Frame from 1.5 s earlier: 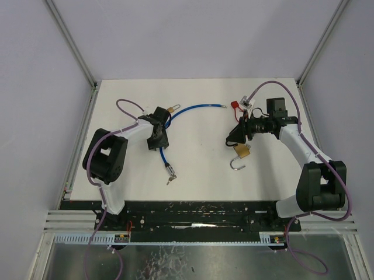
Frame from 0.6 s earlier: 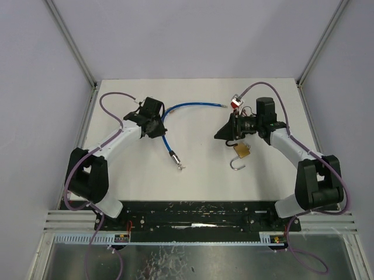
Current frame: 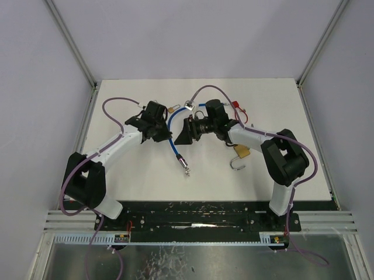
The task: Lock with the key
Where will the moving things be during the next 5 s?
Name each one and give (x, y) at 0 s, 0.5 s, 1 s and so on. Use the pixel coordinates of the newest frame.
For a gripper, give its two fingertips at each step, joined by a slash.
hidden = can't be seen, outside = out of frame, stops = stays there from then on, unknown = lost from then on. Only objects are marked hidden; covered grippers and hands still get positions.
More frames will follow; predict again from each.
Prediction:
blue cable lock: (190, 131) (190, 131) (191, 131) (191, 130) (192, 128) (193, 128) (193, 126) (191, 122) (192, 118) (199, 112) (198, 108)
small silver keys: (188, 171) (188, 171) (188, 171) (189, 170) (195, 166) (198, 165) (195, 164) (189, 163) (184, 158) (187, 153) (188, 150)
robot's left gripper: (170, 137)/(171, 137) (174, 137)/(175, 137) (176, 137)/(176, 136) (170, 130)/(180, 126) (166, 123)/(175, 118) (179, 126)/(182, 122) (185, 124)/(185, 123) (185, 120)/(185, 120) (186, 115)/(187, 115) (189, 109)/(189, 110) (188, 105)/(189, 106)
robot's right gripper: (175, 142)/(179, 138) (174, 145)/(178, 142) (176, 147)/(177, 147) (172, 144)/(172, 144) (176, 139)/(176, 139) (178, 137)/(178, 137) (181, 139)/(181, 139) (188, 134)/(187, 131) (207, 117)/(209, 109) (211, 111)/(216, 101) (222, 99)/(228, 90)

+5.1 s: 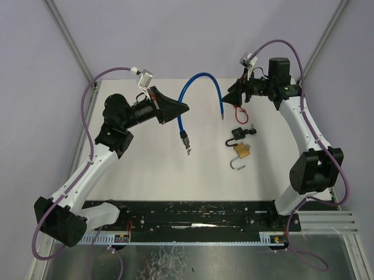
blue cable lock: (199, 107) (200, 105) (201, 103) (202, 99) (200, 89) (196, 79) (194, 79) (191, 78) (190, 79) stops
small silver keys: (188, 150) (190, 149) (191, 148) (194, 148) (200, 143) (206, 133) (207, 132) stops
robot's left gripper: (188, 105)/(189, 106) (187, 102)/(187, 103) (186, 100)/(187, 101) (187, 100)/(187, 101) (190, 95)/(190, 95) (184, 84)/(184, 84) (178, 81)/(178, 81) (175, 80)/(174, 80) (176, 82)/(175, 82) (175, 82)/(174, 82) (172, 83)/(172, 83)
robot's right gripper: (222, 100)/(228, 90) (222, 99)/(229, 92) (222, 98)/(228, 92) (223, 96)/(223, 96) (220, 90)/(220, 90) (208, 86)/(209, 86) (205, 87)/(206, 86) (205, 89)/(206, 89) (205, 89)/(205, 89) (203, 90)/(204, 90) (206, 88)/(206, 88)

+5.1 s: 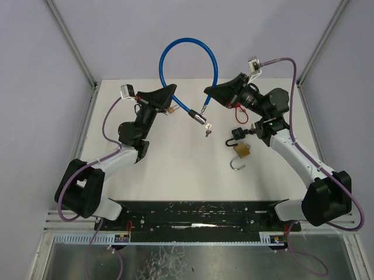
blue cable lock: (189, 80) (189, 79) (188, 80) (186, 84) (183, 86) (184, 88) (187, 90) (188, 91) (188, 94) stops
small silver keys: (208, 129) (208, 129) (208, 128) (204, 132) (203, 133) (203, 131) (201, 132) (198, 134) (195, 137) (192, 141) (197, 140)
robot's left gripper: (172, 83)/(172, 83) (173, 83)/(172, 83) (172, 83)/(172, 83) (172, 83)/(171, 82) (170, 87)/(169, 87) (170, 89)/(169, 88) (170, 86)/(169, 86) (170, 85)/(169, 84) (175, 87)/(174, 87) (176, 89)/(175, 88) (177, 90)/(177, 90)
robot's right gripper: (206, 89)/(206, 88) (206, 87)/(206, 87) (204, 89)/(204, 89) (203, 91)/(203, 91) (198, 99)/(198, 98) (198, 98)/(198, 97) (200, 105)/(201, 104) (203, 109)/(204, 108) (200, 113)/(200, 112) (199, 117)/(199, 116) (196, 121)/(196, 120)

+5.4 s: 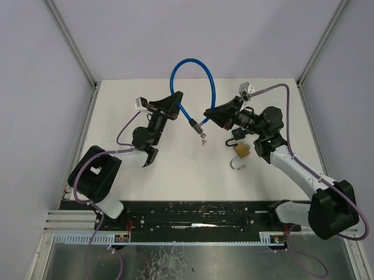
blue cable lock: (193, 95) (194, 97) (196, 94) (199, 92) (201, 92) (201, 91) (204, 86) (205, 83) (204, 82) (202, 82) (198, 83)
small silver keys: (203, 139) (200, 144) (211, 136) (211, 136) (210, 135) (212, 136) (215, 131) (217, 126) (218, 126) (217, 127) (215, 128)
robot's left gripper: (178, 91)/(178, 90) (178, 91)/(177, 90) (179, 88)/(178, 88) (183, 88)/(182, 87) (185, 87)/(184, 87) (185, 87)/(184, 87) (190, 92)/(187, 90) (203, 95)/(203, 94) (206, 99)/(206, 98) (203, 98)/(203, 98) (200, 98)/(200, 98)
robot's right gripper: (205, 112)/(206, 110) (203, 116)/(206, 110) (203, 119)/(206, 110) (203, 120)/(206, 111) (199, 127)/(202, 118) (200, 123)/(201, 119) (204, 118)/(206, 114) (205, 117)/(206, 113) (205, 118)/(207, 113) (205, 117)/(206, 111) (206, 119)/(208, 106)

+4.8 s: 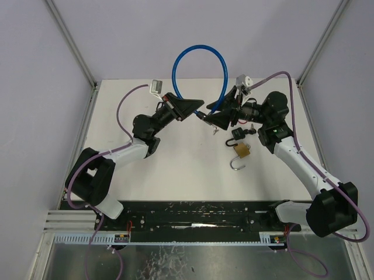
blue cable lock: (200, 83) (195, 82) (194, 82) (194, 82) (193, 81) (193, 79) (191, 76) (186, 71) (181, 70) stops
small silver keys: (215, 128) (214, 128) (213, 131) (213, 127) (212, 128) (211, 127) (210, 125) (209, 119) (208, 117) stops
robot's left gripper: (202, 99)/(202, 99) (198, 97)/(197, 98) (197, 98)/(197, 99) (197, 98)/(197, 98) (197, 97)/(196, 97) (197, 97)/(196, 97) (195, 87)/(195, 88) (191, 85)/(191, 85) (187, 85)/(186, 85) stops
robot's right gripper: (205, 117)/(207, 106) (211, 122)/(213, 108) (214, 122)/(215, 117) (214, 124)/(214, 121) (214, 124)/(214, 124) (213, 123)/(213, 123) (210, 116)/(210, 116) (217, 110)/(217, 103) (225, 114)/(228, 97) (213, 115)/(214, 106) (210, 115)/(210, 108)

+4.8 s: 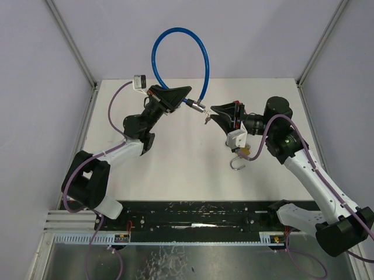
blue cable lock: (181, 70) (182, 71) (182, 70) (181, 71) (182, 72) (185, 74) (190, 79) (192, 82) (192, 84) stops
small silver keys: (207, 117) (207, 117) (206, 116) (206, 115) (207, 116) (207, 122) (207, 128) (208, 129) (207, 131) (205, 132) (202, 134)
robot's left gripper: (188, 85)/(187, 85) (188, 85)/(188, 85) (189, 85)/(188, 85) (188, 86)/(188, 86) (188, 87)/(188, 87) (188, 89)/(188, 89) (192, 95)/(191, 96) (194, 98)/(193, 99) (194, 99)/(194, 100) (194, 96)/(194, 97) (198, 94)/(197, 94)
robot's right gripper: (211, 115)/(211, 108) (208, 115)/(208, 110) (209, 112)/(209, 111) (209, 110)/(209, 110) (208, 116)/(211, 108) (214, 123)/(219, 108) (210, 115)/(216, 100) (207, 107)/(208, 105) (207, 107)/(209, 104) (206, 109)/(207, 107) (205, 115)/(206, 113)

